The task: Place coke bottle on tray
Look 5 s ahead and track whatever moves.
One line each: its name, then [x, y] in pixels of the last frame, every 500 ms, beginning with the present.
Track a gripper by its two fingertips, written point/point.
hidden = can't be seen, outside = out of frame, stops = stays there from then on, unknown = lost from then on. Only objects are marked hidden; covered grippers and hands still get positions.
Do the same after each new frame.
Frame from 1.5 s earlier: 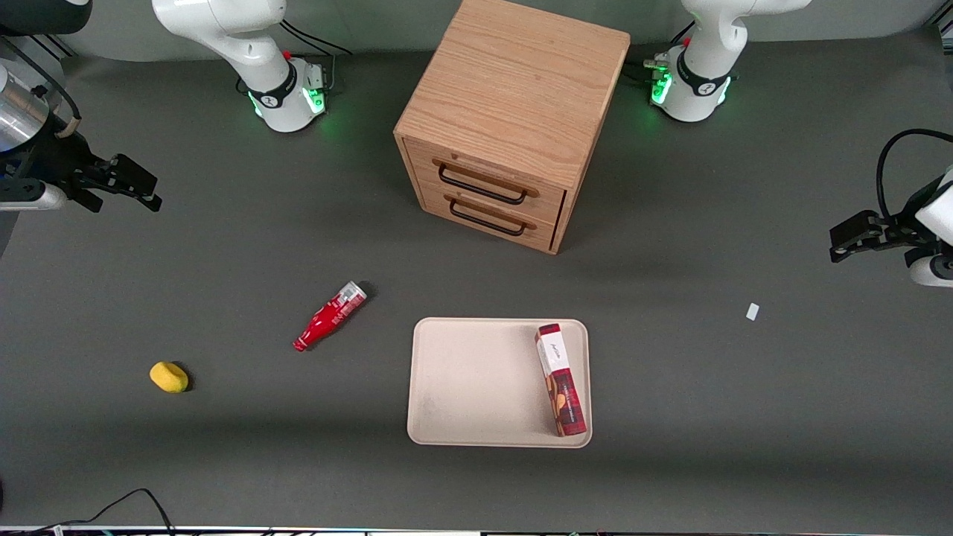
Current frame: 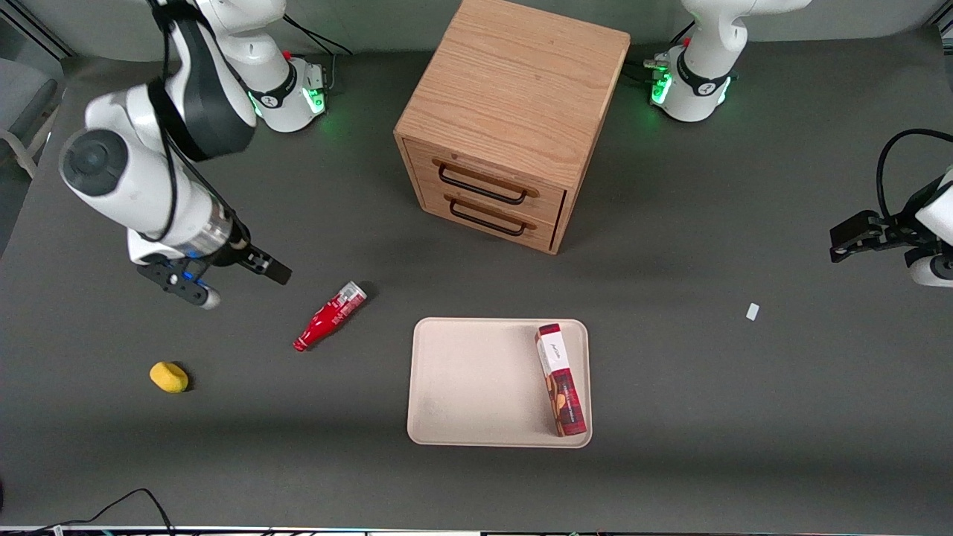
red coke bottle: [331, 316] [331, 316] [331, 316] [331, 316] [331, 316] [325, 321] [297, 332] [317, 355] [371, 373] [401, 379] [431, 384]
gripper: [246, 258]/[285, 279] [294, 287]/[324, 312] [315, 295]/[340, 321] [322, 298]/[345, 322] [329, 306]/[343, 320] [323, 312]/[338, 326] [286, 317]/[308, 330] [304, 340]/[332, 346] [376, 383]/[403, 378] [409, 373]/[432, 370] [422, 378]/[445, 375]

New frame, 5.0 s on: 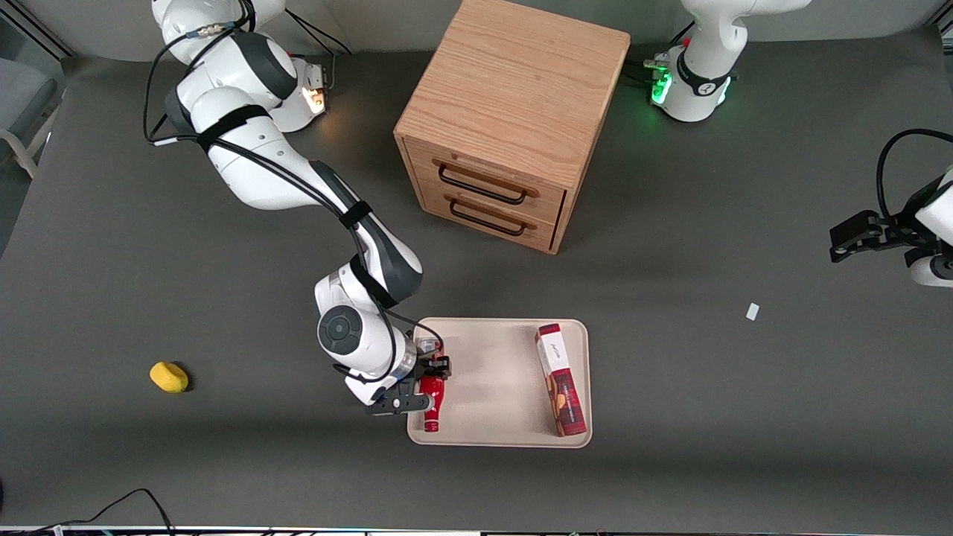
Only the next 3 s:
gripper: [423, 378]/[445, 376] [413, 382]/[451, 378] [411, 384]/[450, 380] [409, 388]/[448, 384] [323, 387]/[367, 387] [209, 319]/[257, 323] [104, 236]/[158, 239]

